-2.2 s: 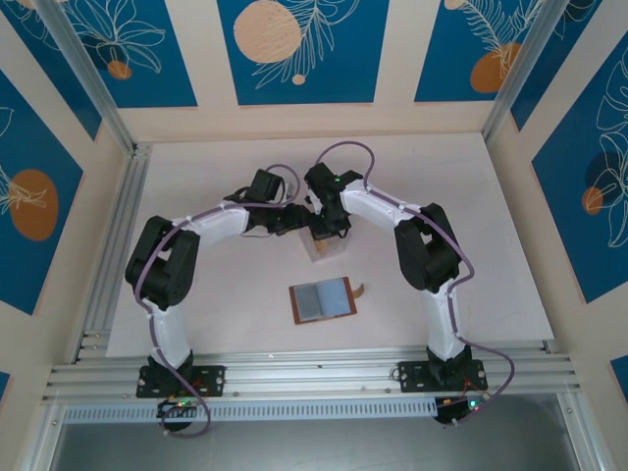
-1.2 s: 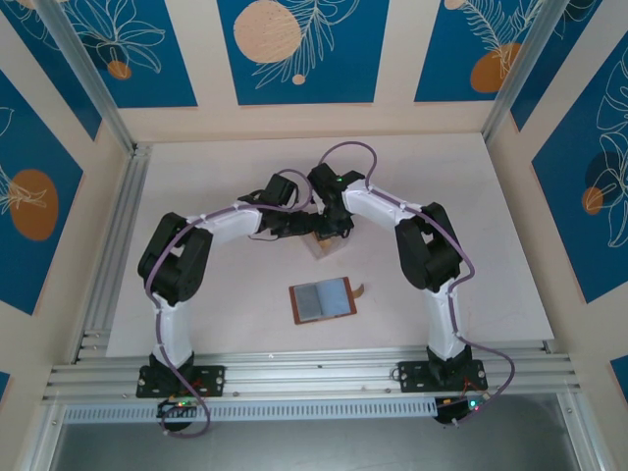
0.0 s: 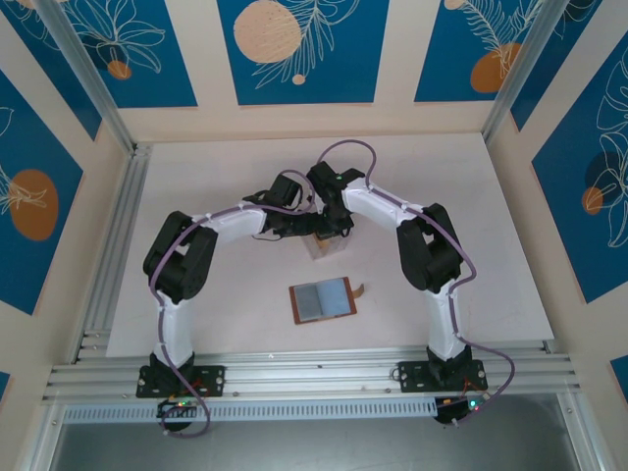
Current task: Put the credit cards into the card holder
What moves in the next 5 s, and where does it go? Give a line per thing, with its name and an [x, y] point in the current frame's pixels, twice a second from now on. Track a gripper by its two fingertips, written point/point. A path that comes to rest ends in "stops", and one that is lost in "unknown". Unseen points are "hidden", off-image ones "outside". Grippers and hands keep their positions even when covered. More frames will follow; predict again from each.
orange credit card: [322, 236] [322, 236] [321, 235] [322, 232] [325, 229] [333, 239] [334, 258] [325, 270] [329, 283] stops
robot's left gripper: [299, 230]/[311, 229] [299, 230]/[311, 229] [300, 230]/[311, 229] [300, 230]/[311, 229] [300, 231]/[313, 230] [292, 226]/[310, 224] [281, 283]/[305, 286] [282, 292]/[306, 296] [284, 297]/[304, 302] [286, 298]/[305, 302] [291, 299]/[305, 302]
robot's right gripper: [323, 238]/[325, 237] [322, 237]/[327, 236] [322, 235]/[325, 234] [322, 231]/[323, 231] [329, 219]/[330, 219] [341, 237]/[342, 237] [340, 260]/[340, 260] [331, 269]/[332, 269] [334, 283]/[335, 283] stops

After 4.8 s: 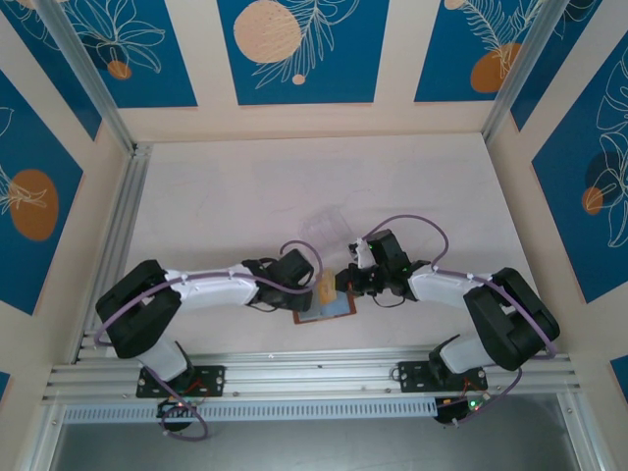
orange credit card: [327, 287] [328, 287] [329, 288] [327, 294] [327, 304] [324, 300] [317, 301] [309, 302] [306, 302] stops
robot's left gripper: [288, 299]/[305, 302] [295, 300]/[307, 302] [296, 300]/[307, 302] [296, 300]/[307, 302] [296, 300]/[307, 302] [295, 300]/[307, 303] [295, 301]/[307, 303] [281, 303]/[297, 304] [283, 303]/[284, 303] stops
robot's right gripper: [333, 286]/[333, 286] [334, 285]/[334, 285] [335, 287]/[336, 287] [336, 295]/[336, 295] [337, 307]/[338, 307] [336, 300]/[336, 300] [327, 303]/[328, 303] [319, 303]/[319, 303] [317, 303]/[318, 303] stops

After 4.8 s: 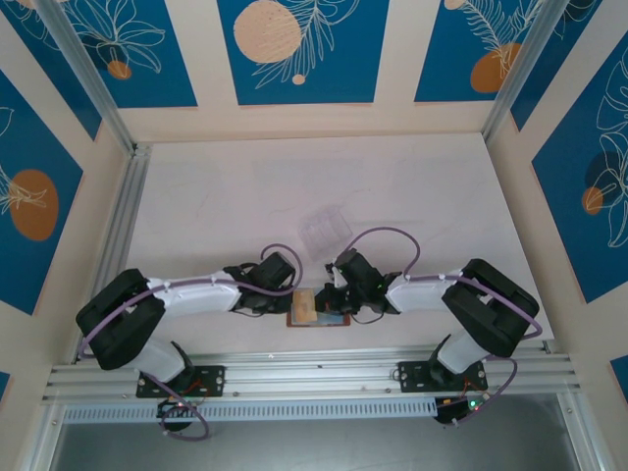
brown leather card holder: [319, 306] [319, 307] [319, 308] [319, 308] [320, 307] [322, 301] [306, 302] [306, 303] [305, 300] [303, 299] [297, 299]
robot's left gripper: [286, 306]/[286, 306] [286, 306]/[286, 306] [286, 306]/[286, 306] [286, 306]/[286, 306] [286, 306]/[286, 306] [290, 305]/[290, 305] [287, 304]/[288, 304] [252, 314]/[257, 312] [247, 305]/[255, 304] [272, 283]/[281, 283] [283, 290]/[292, 291]
robot's right gripper: [314, 307]/[315, 307] [312, 310]/[314, 311] [307, 302]/[323, 303] [347, 302]/[371, 302] [357, 304]/[358, 304] [342, 283]/[342, 283] [289, 285]/[289, 285] [278, 300]/[280, 300] [275, 280]/[289, 280] [323, 293]/[327, 293] [303, 299]/[316, 298]

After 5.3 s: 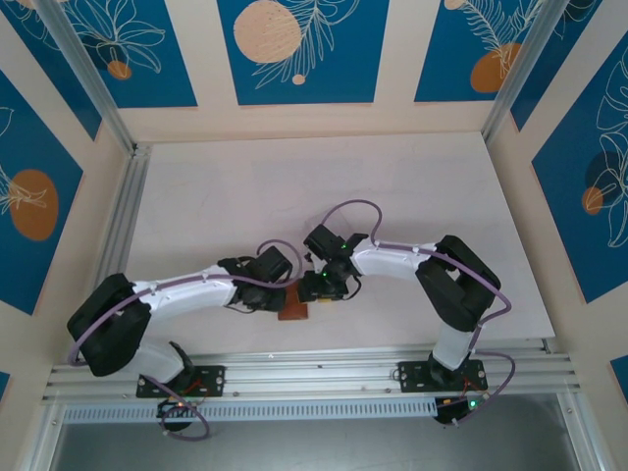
brown leather card holder: [292, 299] [291, 298] [301, 292] [374, 281] [332, 291] [351, 283] [332, 293] [325, 294] stops
robot's left gripper: [271, 301]/[279, 301] [271, 303]/[278, 304] [266, 303]/[277, 303] [254, 304]/[265, 303] [239, 299]/[251, 298] [233, 301]/[245, 300] [222, 300]/[234, 297] [253, 282]/[261, 282] [315, 284]/[318, 284] [318, 290]/[321, 291] [319, 291]/[321, 291]
robot's right gripper: [304, 300]/[319, 299] [296, 292]/[315, 294] [304, 295]/[305, 296] [377, 284]/[380, 283] [335, 290]/[337, 290] [371, 270]/[373, 269] [320, 297]/[330, 289] [313, 274]/[336, 269] [348, 272]/[365, 275] [345, 275]/[354, 277] [345, 277]/[351, 279]

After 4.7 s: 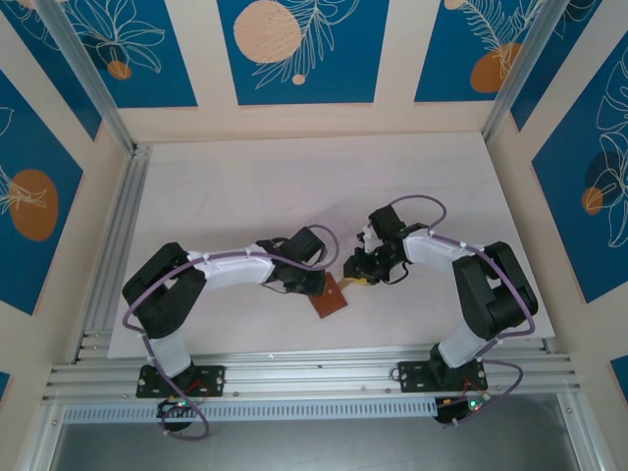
robot's right gripper: [345, 277]/[353, 280] [345, 277]/[350, 279] [344, 277]/[348, 278] [344, 278]/[345, 278] [334, 288]/[334, 288] [331, 290]/[332, 290] [331, 290]/[332, 290] [333, 292]/[333, 292] stops

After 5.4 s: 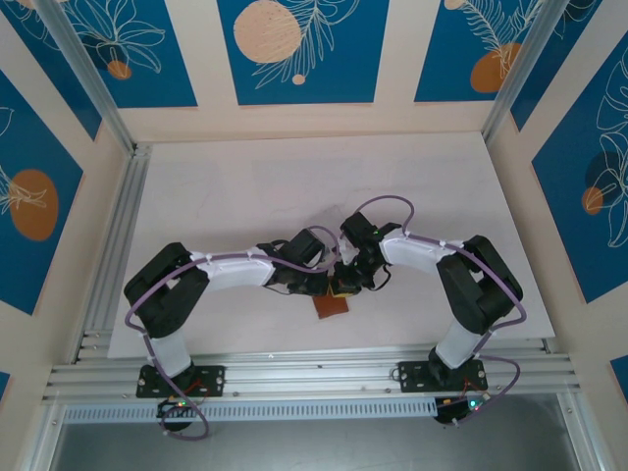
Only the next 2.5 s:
brown leather card holder: [330, 296] [324, 294] [318, 292] stops
robot's left gripper: [324, 291]/[325, 292] [324, 292]/[325, 292] [309, 283]/[321, 284] [213, 233]/[250, 232] [161, 238]/[197, 230] [176, 227]/[210, 225]
robot's right gripper: [334, 295]/[335, 295] [333, 296]/[334, 296] [331, 287]/[348, 287] [375, 222]/[410, 228] [404, 233]/[438, 234] [401, 219]/[432, 220]

